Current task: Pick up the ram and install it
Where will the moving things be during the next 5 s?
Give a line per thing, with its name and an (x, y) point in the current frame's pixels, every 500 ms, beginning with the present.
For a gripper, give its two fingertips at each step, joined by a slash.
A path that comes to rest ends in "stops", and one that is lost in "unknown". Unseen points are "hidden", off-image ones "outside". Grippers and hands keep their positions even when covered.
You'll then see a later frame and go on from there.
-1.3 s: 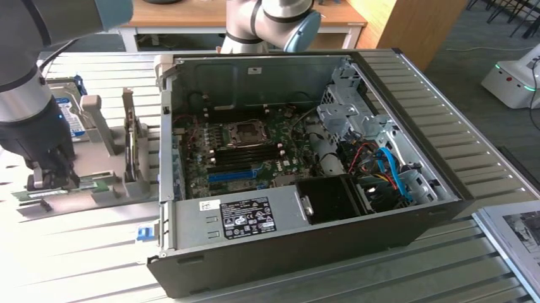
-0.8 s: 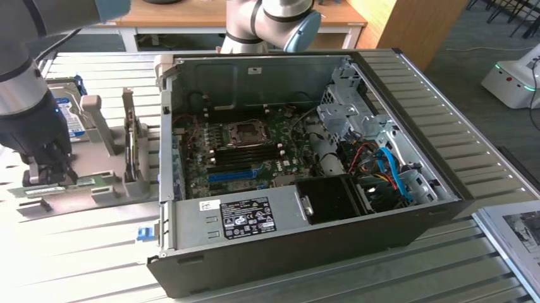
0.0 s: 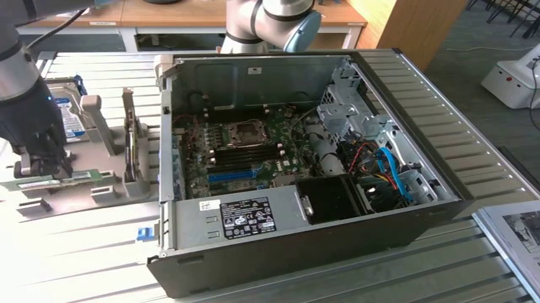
green RAM stick: (49, 181) (45, 175) (42, 170) (38, 164) (35, 159) (30, 152) (26, 146) (22, 140) (18, 134) (14, 129) (12, 127)
black robot gripper: (62, 178)/(62, 174) (57, 173)/(58, 169) (53, 167)/(54, 163) (49, 162)/(50, 158) (45, 156)/(45, 152) (40, 150)/(41, 146) (35, 143)/(36, 139) (30, 137)/(31, 133) (26, 131)/(27, 127) (23, 127)/(24, 123) (21, 124)/(22, 120)

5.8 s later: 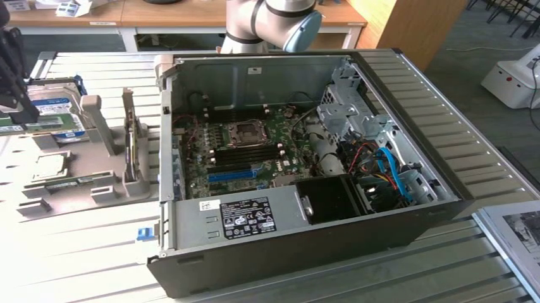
green RAM stick: (18, 125) (26, 124) (32, 123) (33, 122) (34, 120) (35, 119) (35, 117) (34, 116) (38, 115) (43, 114) (52, 114)
black robot gripper: (26, 123)/(27, 119) (34, 122)/(35, 118) (39, 121)/(40, 116) (41, 119)/(41, 115) (42, 118)/(43, 113) (43, 116)/(44, 112) (44, 115)/(44, 111) (42, 113)/(43, 109) (47, 112)/(48, 108) (55, 112)/(55, 108) (65, 111)/(66, 107)

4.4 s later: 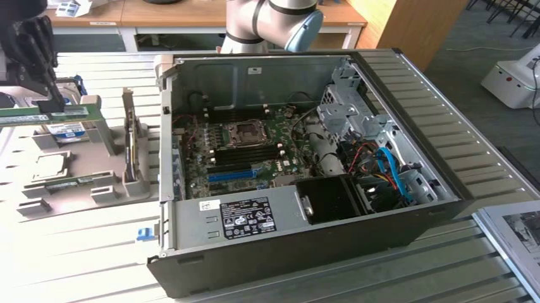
green RAM stick: (41, 114) (50, 114) (59, 113) (67, 113) (78, 112) (90, 111) (103, 111) (115, 110) (121, 109) stops
black robot gripper: (52, 112)/(53, 108) (63, 111)/(64, 107) (74, 110)/(75, 106) (85, 110)/(86, 106) (96, 109)/(97, 105) (108, 108)/(109, 104) (120, 107)/(120, 103) (131, 106)/(131, 102) (137, 106)/(137, 102) stops

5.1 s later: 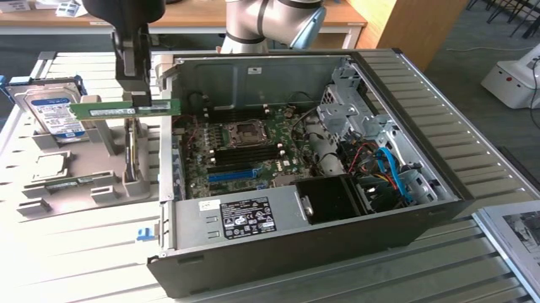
green RAM stick: (126, 109) (127, 109) (128, 109) (132, 109) (145, 108) (159, 107) (176, 106) (191, 105) (205, 104) (219, 103) (230, 103)
black robot gripper: (142, 106)/(142, 102) (143, 106)/(143, 102) (145, 106)/(145, 102) (149, 106)/(149, 102) (162, 105)/(162, 101) (175, 104)/(175, 100) (192, 103)/(192, 99) (208, 102)/(208, 98) (222, 101)/(222, 97) (237, 100)/(237, 96) (248, 99)/(248, 95)

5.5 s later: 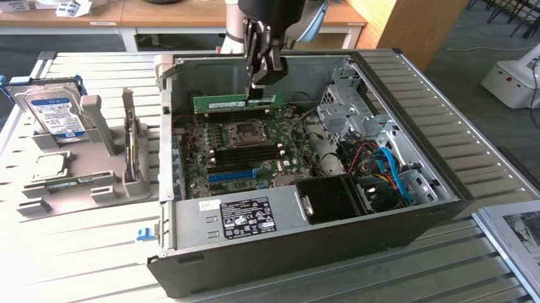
green RAM stick: (237, 103) (237, 102) (237, 99) (236, 96) (240, 94) (245, 94) (251, 94) (254, 94) (254, 96) (254, 98) (253, 100)
black robot gripper: (255, 99)/(255, 95) (254, 98)/(254, 94) (254, 95)/(254, 92) (253, 92)/(253, 88) (256, 90)/(256, 87) (261, 90)/(261, 86) (267, 89)/(267, 86) (270, 90)/(270, 87) (270, 92)/(270, 88) (270, 94)/(270, 90) (270, 97)/(270, 93)

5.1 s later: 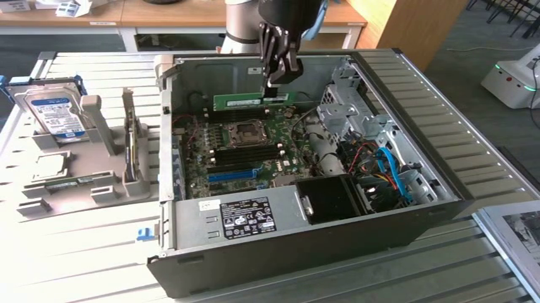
green RAM stick: (253, 101) (253, 104) (252, 104) (251, 101) (251, 101) (251, 101) (251, 102) (251, 105) (251, 109) (250, 112) (250, 116)
black robot gripper: (270, 98)/(270, 94) (269, 100)/(269, 97) (268, 101)/(268, 98) (267, 98)/(267, 95) (267, 98)/(267, 94) (267, 98)/(267, 94) (267, 98)/(267, 95) (266, 102)/(266, 98) (265, 105)/(265, 102) (265, 109)/(265, 106) (264, 113)/(264, 110)

